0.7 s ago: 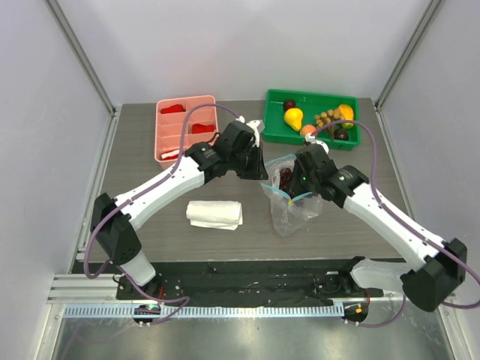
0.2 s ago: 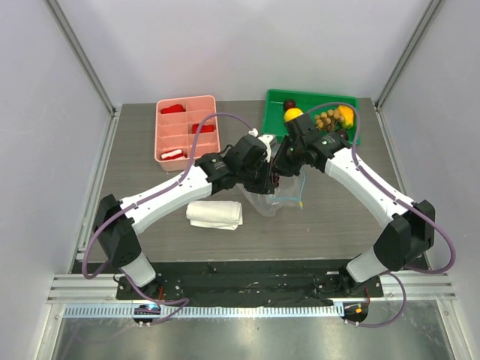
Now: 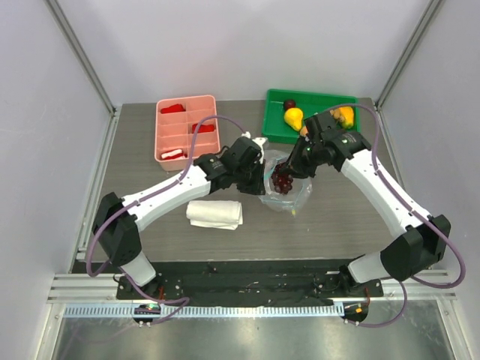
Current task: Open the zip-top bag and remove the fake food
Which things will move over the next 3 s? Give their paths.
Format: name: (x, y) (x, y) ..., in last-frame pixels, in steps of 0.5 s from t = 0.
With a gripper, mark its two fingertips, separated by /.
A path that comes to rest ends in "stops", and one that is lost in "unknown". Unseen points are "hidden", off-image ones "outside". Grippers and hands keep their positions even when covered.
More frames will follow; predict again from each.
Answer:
clear zip-top bag: (286, 182) (278, 162) (280, 174) stops
dark red grape bunch: (283, 178) (275, 194) (290, 129) (305, 122) (307, 120) (301, 122) (301, 122)
yellow pear: (293, 119) (293, 119) hidden hidden (285, 117) (278, 115) (278, 115)
robot's left gripper: (264, 192)/(264, 192) (259, 175)/(259, 175) (259, 178)/(259, 178) (261, 178)/(261, 178) (259, 175)/(265, 174) (256, 152)/(281, 151) (221, 184)/(240, 184)
robot's right gripper: (281, 174)/(284, 176) (278, 192)/(281, 193) (292, 133)/(295, 135) (314, 111)/(317, 112) (307, 90)/(326, 101) (316, 137)/(341, 148) (330, 192)/(355, 206)

